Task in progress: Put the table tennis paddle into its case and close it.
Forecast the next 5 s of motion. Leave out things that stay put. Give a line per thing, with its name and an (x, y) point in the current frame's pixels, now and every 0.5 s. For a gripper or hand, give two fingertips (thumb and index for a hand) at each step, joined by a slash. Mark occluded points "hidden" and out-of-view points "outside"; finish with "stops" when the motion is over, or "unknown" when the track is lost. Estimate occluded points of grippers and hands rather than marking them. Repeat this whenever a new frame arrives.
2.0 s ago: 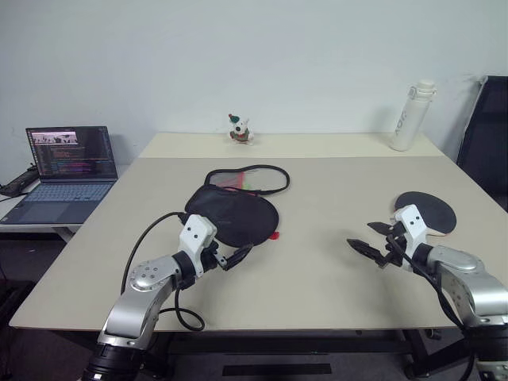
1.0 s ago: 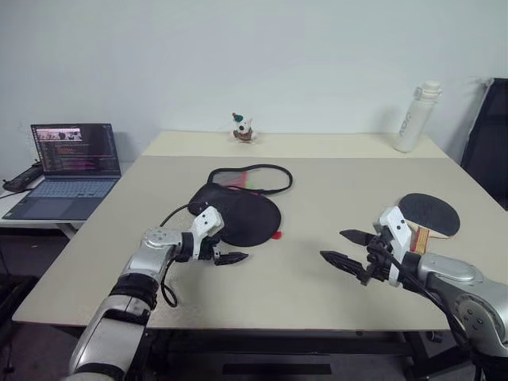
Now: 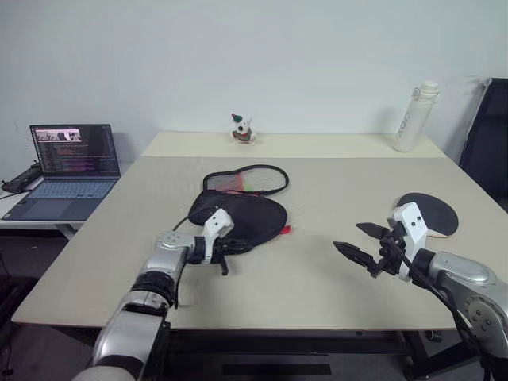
black and red paddle case: (240, 206) (254, 211) (269, 215) (274, 215) (264, 214) (264, 214) (275, 217) (309, 222) (305, 219) (305, 220) (306, 224)
table tennis paddle: (425, 218) (425, 218) (425, 218) (425, 218) (412, 215) stops
green ring zipper pull: (243, 190) (248, 194) (253, 198) (256, 198) (248, 198) (248, 198) (256, 201) (274, 207) stops
left gripper: (254, 248)/(248, 242) (266, 242)/(260, 235) (278, 235)/(272, 227) (243, 233)/(237, 224) (235, 229)/(228, 220) (237, 229)/(229, 219) (239, 232)/(230, 221) (249, 236)/(240, 224) (251, 237)/(243, 225) (252, 235)/(245, 223) (254, 232)/(247, 219)
right gripper: (333, 242)/(356, 225) (339, 236)/(363, 223) (345, 229)/(370, 222) (321, 231)/(343, 222) (289, 233)/(306, 222) (279, 229)/(297, 221) (313, 231)/(317, 227) (354, 217)/(357, 214) (346, 195)/(349, 192) (343, 208)/(353, 205) (337, 230)/(356, 227)

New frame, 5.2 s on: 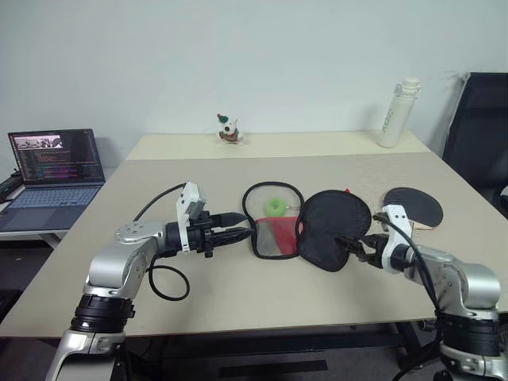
black and red paddle case: (306, 225) (306, 225) (305, 225) (299, 221) (297, 216) (301, 213) stops
table tennis paddle: (412, 215) (412, 215) (412, 215) (412, 215) (412, 215) (412, 215) (412, 215) (412, 215) (412, 215) (406, 211) (391, 192)
left gripper: (254, 231)/(248, 217) (252, 231)/(246, 217) (250, 230)/(244, 216) (250, 231)/(242, 217) (253, 230)/(245, 217) (253, 231)/(246, 218) (256, 233)/(249, 219) (262, 232)/(255, 217) (265, 228)/(259, 213) stops
right gripper: (334, 239)/(357, 237) (326, 244)/(347, 241) (320, 244)/(340, 240) (318, 238)/(325, 235) (333, 225)/(336, 223) (345, 220)/(351, 217) (361, 204)/(375, 200) (376, 202)/(397, 194) (384, 218)/(405, 208) (391, 220)/(404, 214) (385, 207)/(394, 204)

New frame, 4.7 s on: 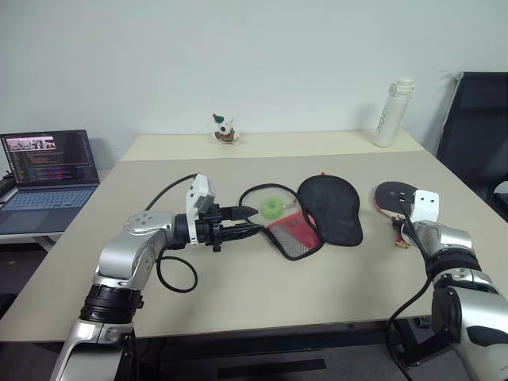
black and red paddle case: (303, 216) (303, 216) (303, 216) (303, 216) (303, 216) (307, 216) (310, 217) (328, 208) (338, 207) stops
table tennis paddle: (402, 209) (383, 181) (360, 190) (338, 199) (330, 204) (334, 204) stops
left gripper: (264, 226)/(259, 211) (263, 230)/(257, 215) (262, 232)/(257, 217) (262, 234)/(257, 218) (253, 231)/(246, 218) (251, 230)/(246, 224) (264, 227)/(260, 225) (313, 193)/(310, 191) (317, 182)/(314, 180) (279, 191)/(276, 189) (263, 196)/(261, 195)
right gripper: (395, 218)/(403, 215) (379, 199)/(388, 197) (357, 208)/(368, 205) (335, 217)/(348, 213) (312, 221)/(332, 212) (311, 224)/(336, 209) (325, 226)/(350, 210) (347, 220)/(377, 206) (360, 211)/(388, 202) (355, 211)/(379, 207) (343, 218)/(357, 215)

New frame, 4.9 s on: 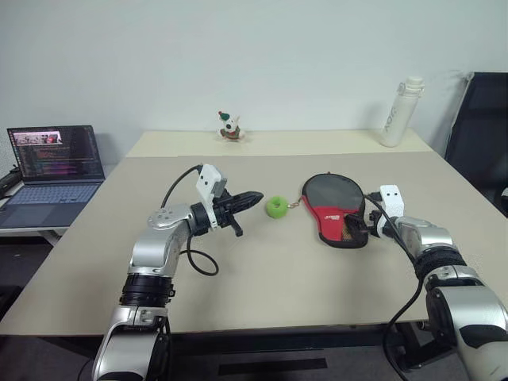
black and red paddle case: (337, 210) (329, 208) (308, 212) (288, 245) (287, 264) (290, 265) stops
table tennis paddle: (339, 205) (330, 204) (309, 207) (288, 238) (287, 255) (291, 256) stops
green ring zipper pull: (279, 207) (272, 208) (262, 209) (236, 229) (233, 233) (235, 233) (239, 232) stops
left gripper: (264, 195)/(262, 194) (258, 201)/(255, 199) (251, 231)/(249, 228) (253, 260)/(252, 257) (256, 268)/(254, 264) (256, 267)/(254, 264) (255, 267)/(253, 264) (243, 241)/(233, 234) (238, 222)/(221, 212) (247, 235)/(229, 225) (242, 236)/(239, 233)
right gripper: (344, 217)/(360, 215) (338, 219)/(345, 216) (312, 224)/(316, 221) (295, 258)/(299, 255) (295, 277)/(299, 273) (298, 279)/(302, 275) (301, 281)/(306, 276) (276, 270)/(291, 259) (256, 260)/(278, 245) (255, 257)/(277, 243) (260, 248)/(280, 234)

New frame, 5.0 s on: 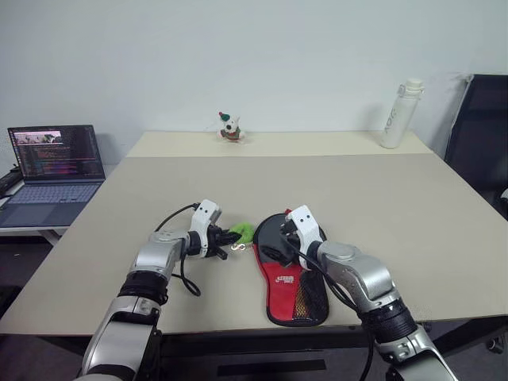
black and red paddle case: (294, 266) (294, 266) (294, 266) (296, 269) (298, 270) (301, 270) (303, 272) (303, 274) (299, 273) stops
table tennis paddle: (294, 257) (294, 257) (294, 257) (297, 260) (299, 261) (302, 262) (304, 263) (303, 265) (300, 264) stops
green ring zipper pull: (241, 233) (247, 221) (258, 206) (272, 202) hidden hidden hidden hidden hidden (302, 229) (302, 229)
left gripper: (242, 236)/(239, 233) (247, 223)/(244, 221) (259, 208)/(256, 206) (273, 203)/(270, 200) (287, 201)/(284, 198) (295, 204)/(293, 202) (301, 209)/(299, 207) (304, 211)/(299, 208) (289, 192)/(275, 185) (275, 172)/(251, 161) (267, 243)/(259, 219)
right gripper: (260, 248)/(280, 234) (261, 256)/(279, 241) (261, 256)/(279, 241) (267, 261)/(285, 246) (272, 266)/(290, 252) (275, 271)/(294, 257) (276, 274)/(295, 260) (276, 275)/(296, 261) (276, 279)/(297, 262) (276, 283)/(299, 264) (300, 280)/(324, 261)
human hand: outside outside outside outside outside (17, 135)/(30, 143) (23, 148)/(39, 158) (27, 164)/(46, 176) outside outside outside

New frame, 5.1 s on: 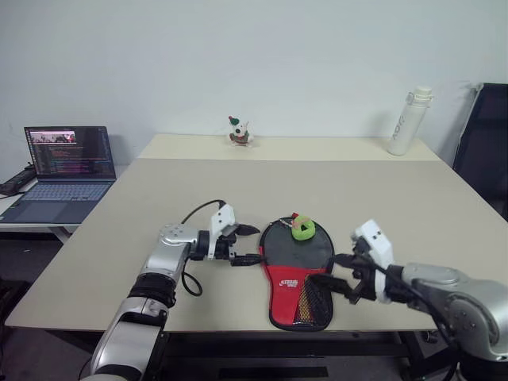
black and red paddle case: (298, 271) (297, 271) (298, 271) (298, 271) (299, 271) (299, 271) (300, 271) (300, 271) (301, 271) (306, 272) (312, 274)
table tennis paddle: (298, 263) (298, 262) (298, 262) (298, 262) (300, 262) (300, 262) (301, 263) (301, 263) (302, 263) (307, 263) (313, 265)
green ring zipper pull: (302, 229) (300, 228) (300, 228) (301, 227) (300, 224) (299, 216) (304, 209) (307, 203) (324, 202) (351, 222) (369, 282)
left gripper: (267, 258)/(260, 232) (289, 268)/(280, 247) (290, 271)/(283, 246) (291, 272)/(283, 248) (292, 272)/(285, 248) (293, 273)/(286, 250) (294, 274)/(287, 250) (294, 274)/(287, 250) (295, 274)/(288, 249) (299, 274)/(291, 249) (304, 276)/(296, 250)
right gripper: (308, 277)/(332, 258) (320, 229)/(343, 221) (297, 222)/(316, 215) (297, 224)/(309, 218) (299, 223)/(304, 219) (297, 217)/(301, 213) (301, 211)/(304, 207) (304, 204)/(307, 200) (320, 203)/(324, 199) (348, 222)/(351, 218) (364, 275)/(371, 268)

